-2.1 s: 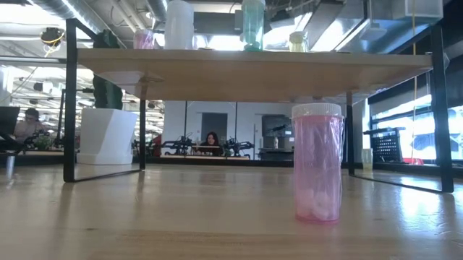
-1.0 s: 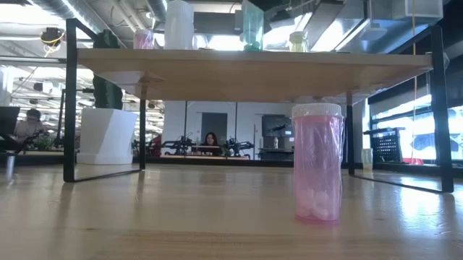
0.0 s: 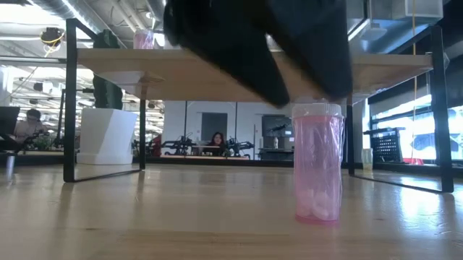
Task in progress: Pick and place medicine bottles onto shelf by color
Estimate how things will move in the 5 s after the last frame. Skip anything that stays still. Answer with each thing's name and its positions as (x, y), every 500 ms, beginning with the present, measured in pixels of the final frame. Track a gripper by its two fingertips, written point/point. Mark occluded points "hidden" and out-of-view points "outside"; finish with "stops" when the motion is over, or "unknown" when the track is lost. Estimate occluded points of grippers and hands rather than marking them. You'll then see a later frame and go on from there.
pink pill bottle: (318, 162) (318, 162) (318, 162) (319, 162) (318, 123) hidden hidden hidden hidden hidden hidden
left gripper: (283, 105)/(339, 100) (301, 139)/(357, 136) (302, 139)/(352, 138) (307, 139)/(338, 136) (302, 97)/(340, 84) outside outside outside outside outside outside

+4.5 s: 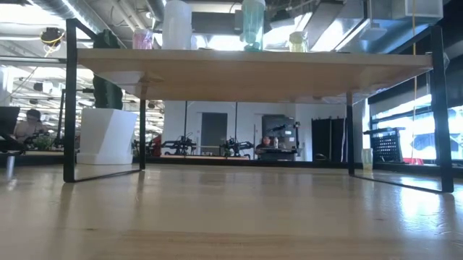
pink pill bottle: hidden hidden hidden (120, 4) (128, 7) (123, 8) (123, 15) (125, 23) stops

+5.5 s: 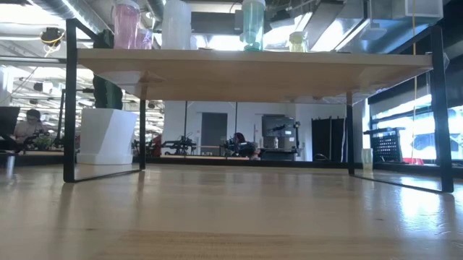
right gripper: outside outside outside outside (360, 25)/(373, 25) (366, 53)/(381, 53) (372, 58)/(388, 57) (372, 58)/(389, 58) (369, 58)/(384, 58) (366, 59)/(383, 58) (363, 61)/(387, 60)

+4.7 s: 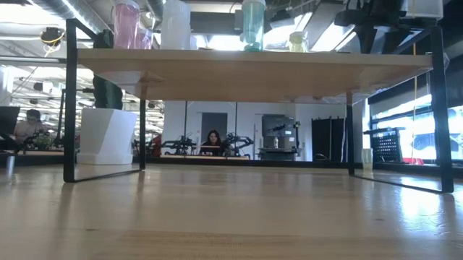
right gripper: (365, 59)/(383, 58) (361, 61)/(389, 61) (360, 65)/(388, 65) (357, 74)/(386, 73) (348, 88)/(377, 87) (342, 104)/(371, 102) (347, 125)/(374, 123) (351, 144)/(376, 141) (350, 149)/(371, 146) (351, 151)/(371, 148) (353, 153)/(372, 149)

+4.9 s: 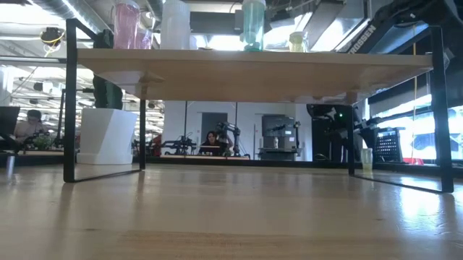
yellow pill bottle: (367, 159) (365, 159) (363, 158) hidden hidden (347, 33) (328, 1) hidden hidden hidden (321, 16)
right gripper: (352, 152)/(373, 149) (357, 156)/(371, 152) (359, 158)/(369, 154) (348, 119)/(357, 115) (346, 70)/(356, 67) (352, 38)/(364, 34) outside outside outside outside (314, 6)/(335, 5)

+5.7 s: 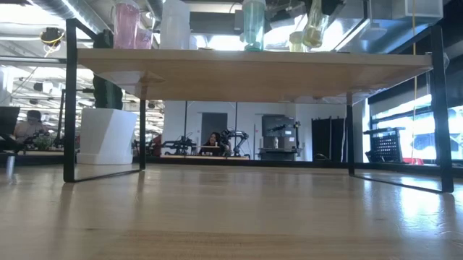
yellow pill bottle: (316, 22) (321, 28) (326, 34) (345, 25) (375, 13) hidden hidden hidden hidden hidden hidden
right gripper: (308, 15)/(328, 14) (313, 23)/(335, 26) (318, 31)/(341, 37) (340, 20)/(364, 24) (357, 11)/(382, 14) outside outside outside outside outside outside

